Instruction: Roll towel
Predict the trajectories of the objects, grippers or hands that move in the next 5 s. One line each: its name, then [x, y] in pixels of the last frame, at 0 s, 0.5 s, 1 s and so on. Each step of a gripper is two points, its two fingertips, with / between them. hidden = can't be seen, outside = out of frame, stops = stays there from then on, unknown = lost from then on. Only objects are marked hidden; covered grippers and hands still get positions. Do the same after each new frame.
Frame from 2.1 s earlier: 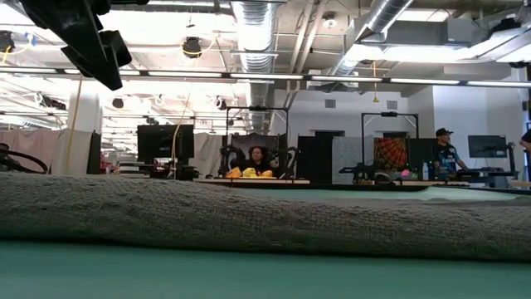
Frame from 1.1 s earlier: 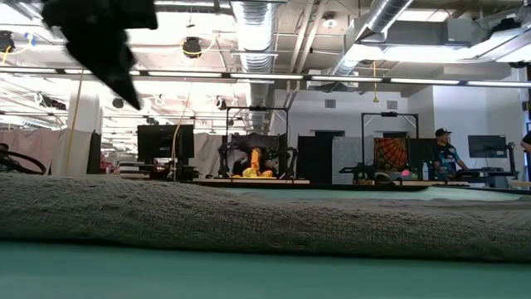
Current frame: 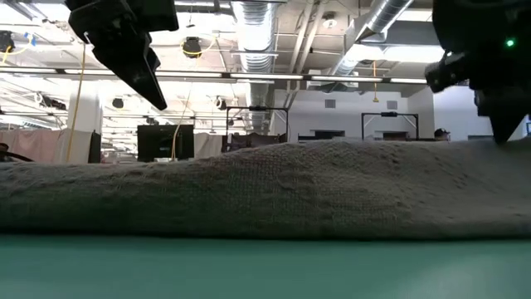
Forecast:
left gripper: [161, 110]/[166, 106] [159, 110]/[164, 107] [158, 110]/[164, 107] [117, 89]/[124, 86] [48, 173]/[66, 171] [14, 195]/[32, 193] [7, 196]/[24, 195] [0, 196]/[12, 194] [0, 184]/[5, 183] [0, 187]/[8, 185] [0, 189]/[12, 187]
right gripper: [497, 144]/[504, 143] [521, 169]/[529, 169] [521, 198]/[529, 198] [519, 200]/[529, 200] [519, 202]/[529, 202] [516, 203]/[528, 203] stops

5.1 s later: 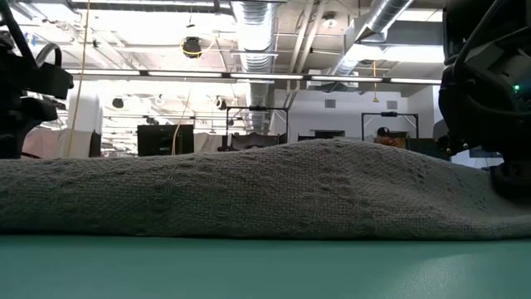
grey woven towel: [265, 195] [265, 195] [265, 195] [265, 195] [265, 195] [253, 191] [236, 190] [233, 190] [244, 194] [248, 196] [249, 197]
left gripper: [0, 189]/[12, 188] [0, 191]/[10, 189] [0, 192]/[8, 190] [2, 190]/[13, 188] [4, 187]/[14, 185] [21, 150]/[29, 148] [33, 113]/[41, 112] [39, 109]/[47, 107] [24, 132]/[32, 130] [24, 140]/[33, 139] [28, 143]/[36, 141]
right gripper: [514, 203]/[527, 203] [514, 203]/[527, 203] [514, 203]/[527, 203] [514, 203]/[527, 203] [514, 203]/[527, 203] [509, 198]/[521, 197] [501, 189]/[511, 188] [510, 180]/[521, 179] [417, 162]/[425, 162] [341, 170]/[354, 171] [294, 181]/[310, 183]

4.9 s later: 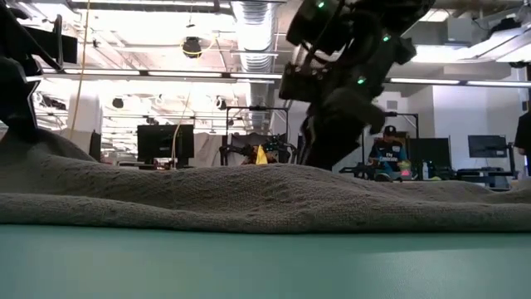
grey woven towel: [249, 197] [249, 197] [249, 197] [249, 197] [249, 197] [249, 197] [251, 193] [257, 194] [249, 191] [252, 193] [261, 199]
left gripper: [28, 143]/[37, 141] [27, 143]/[36, 141] [27, 144]/[35, 142] [27, 144]/[35, 142] [26, 144]/[34, 142] [21, 144]/[30, 143] [20, 138]/[29, 136] [13, 151]/[21, 149] [4, 140]/[13, 138] [16, 127]/[24, 125] [34, 116]/[42, 114]
right gripper: [295, 181]/[310, 183] [291, 181]/[308, 184] [292, 182]/[310, 185] [298, 183]/[317, 186] [304, 184]/[314, 186] [299, 180]/[307, 182] [297, 170]/[304, 171] [298, 173]/[305, 173] [295, 172]/[302, 172] [285, 168]/[292, 169] [274, 163]/[281, 164]

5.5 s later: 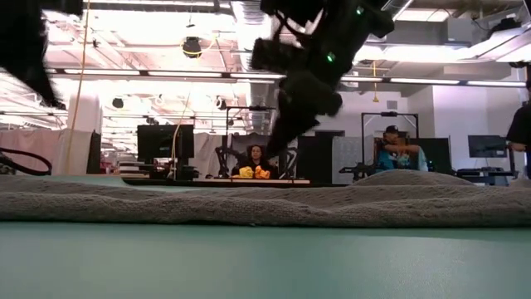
left gripper: [51, 105]/[60, 104] [29, 160]/[39, 157] [12, 195]/[22, 194] outside outside outside outside outside outside outside outside
right gripper: [263, 159]/[269, 159] [227, 157]/[233, 159] [264, 180]/[273, 182] [267, 123]/[273, 126] [348, 160]/[357, 161] [432, 178]/[442, 179] [483, 185]/[495, 186] [483, 187]/[495, 188] [482, 185]/[494, 186] [483, 171]/[494, 172] [506, 174]/[516, 175]

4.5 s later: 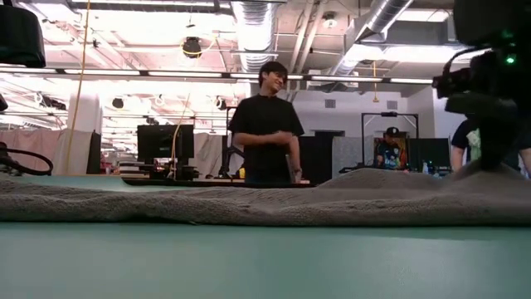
grey woven towel: [275, 202] [272, 203] [267, 203] [267, 203] [267, 203] [265, 203] stops
left gripper: outside outside outside outside [0, 185]/[7, 182] [0, 186]/[6, 182] [0, 186]/[6, 183] [21, 127]/[29, 124] outside outside outside
right gripper: [483, 170]/[494, 171] [508, 174]/[518, 175] [431, 121]/[438, 123] [408, 153]/[419, 154] [386, 184]/[400, 185] [380, 183]/[391, 184] [377, 173]/[385, 175] [338, 127]/[344, 131] [428, 126]/[447, 132] outside outside

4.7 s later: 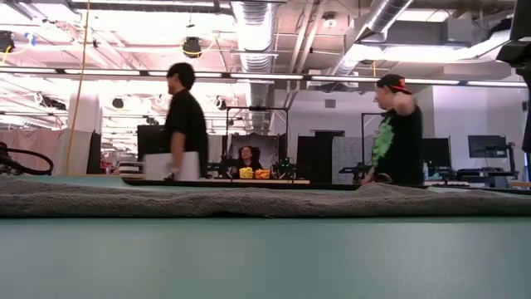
grey woven towel: [261, 202] [261, 202] [261, 202] [261, 202] [261, 202] [261, 202] [261, 202] [256, 203] [250, 204] [228, 202] [212, 201]
right gripper: outside outside outside outside outside outside [470, 156]/[506, 169] [455, 174]/[484, 180] [439, 192]/[462, 191] [387, 171]/[405, 175] [318, 127]/[329, 133]

